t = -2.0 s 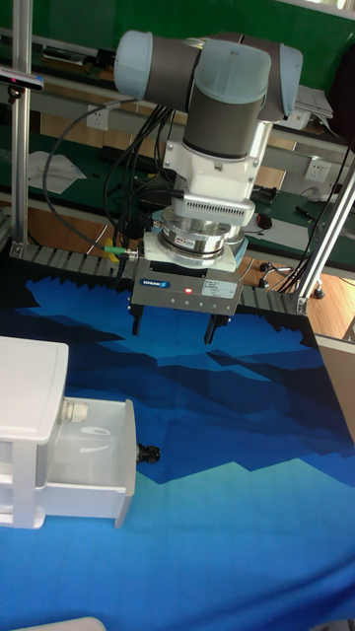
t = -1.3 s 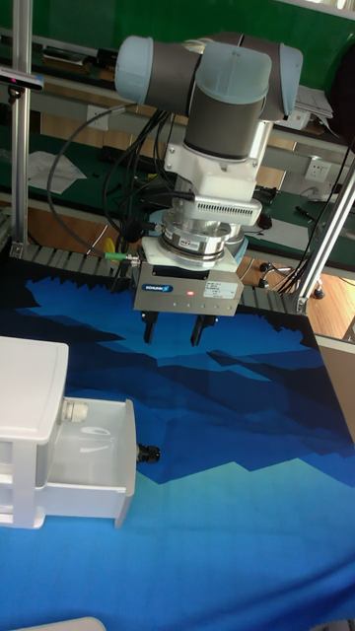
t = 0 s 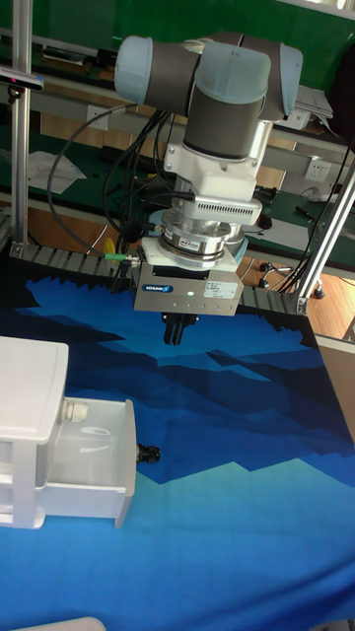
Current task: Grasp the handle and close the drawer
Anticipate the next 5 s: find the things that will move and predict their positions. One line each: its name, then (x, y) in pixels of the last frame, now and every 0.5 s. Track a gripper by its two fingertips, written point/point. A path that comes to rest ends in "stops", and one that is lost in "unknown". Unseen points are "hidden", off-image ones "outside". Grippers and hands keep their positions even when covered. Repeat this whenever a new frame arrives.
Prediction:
gripper: (168, 344)/(176, 345) (168, 345)/(176, 346) (168, 347)/(176, 348) (168, 355)/(176, 356) (166, 362)/(175, 364) (157, 369)/(165, 371) (148, 376)/(155, 378) (148, 382)/(152, 384) (150, 388)/(152, 390) (153, 392)/(154, 394) (158, 393)/(158, 396)

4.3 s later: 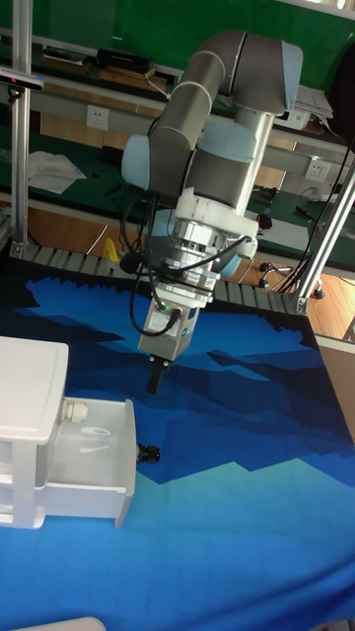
gripper: (151, 391)/(152, 394) (156, 393)/(157, 395) (161, 394)/(161, 397) (166, 395)/(166, 398) (171, 395)/(172, 398) (172, 395)/(173, 398) (172, 395)/(173, 398) (172, 395)/(173, 398) (170, 394)/(170, 397) stops

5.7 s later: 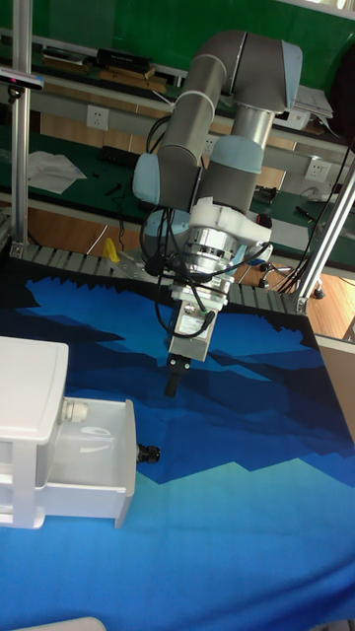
gripper: (169, 393)/(170, 396) (168, 389)/(169, 392) (166, 386)/(168, 389) (165, 384)/(167, 386) (170, 389)/(172, 392) (173, 394)/(175, 397) (173, 396)/(176, 401) (172, 398)/(176, 405) (170, 406)/(174, 414) (164, 423)/(169, 431) (159, 437)/(165, 446)

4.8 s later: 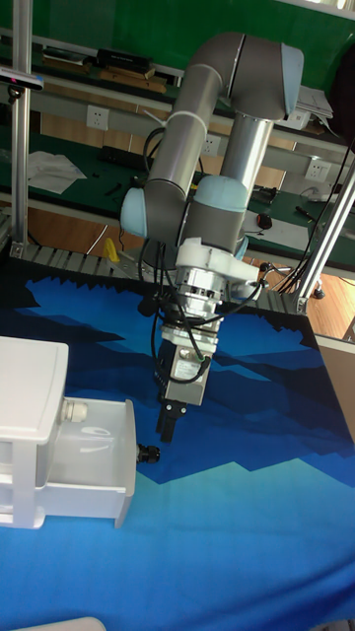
gripper: (160, 432)/(166, 442) (157, 443)/(163, 452) (158, 445)/(164, 453) (161, 446)/(165, 453) (163, 446)/(167, 452) (163, 446)/(167, 451) (163, 445)/(166, 450) (162, 443)/(164, 446) (161, 442)/(162, 445) stops

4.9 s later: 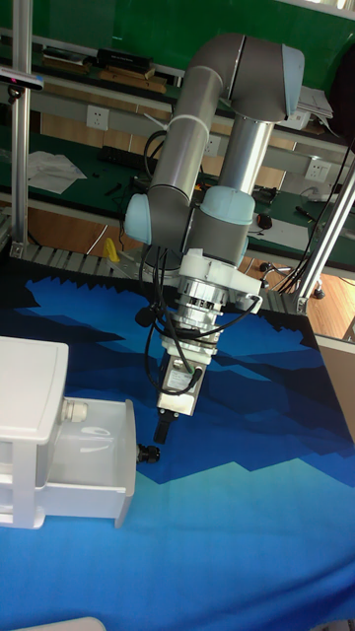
gripper: (158, 441)/(160, 444) (157, 443)/(159, 446) (157, 445)/(159, 448) (156, 446)/(158, 450) (154, 445)/(157, 451) (153, 444)/(157, 452) (151, 445)/(155, 454) (149, 450)/(153, 457) (150, 454)/(154, 462) (150, 458)/(156, 468) (151, 461)/(158, 472)

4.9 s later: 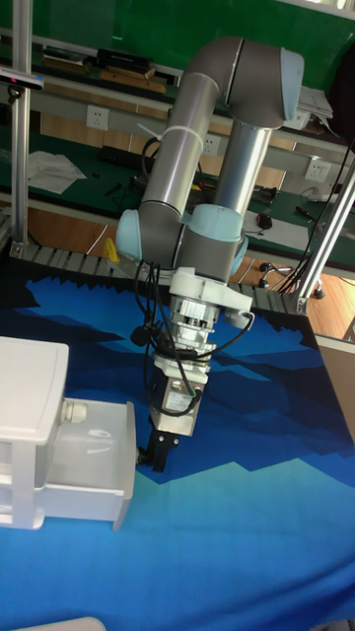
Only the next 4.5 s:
white plastic drawer with black handle: (93, 465) (92, 465) (92, 465) (89, 466) (85, 466) (80, 465) (75, 464) (66, 461) (57, 457) (48, 454)
white plastic cabinet: (27, 426) (27, 426) (27, 426) (27, 427) (26, 427) (24, 427) (22, 427) (21, 425) (21, 422) (20, 420)
gripper: (151, 461)/(158, 472) (150, 462)/(155, 469) (150, 462)/(151, 466) (147, 464)/(149, 468) (143, 464)/(144, 468) (137, 462)/(138, 466) (131, 460)/(133, 464) (120, 456)/(122, 460) (109, 452)/(110, 456) (99, 449)/(100, 452)

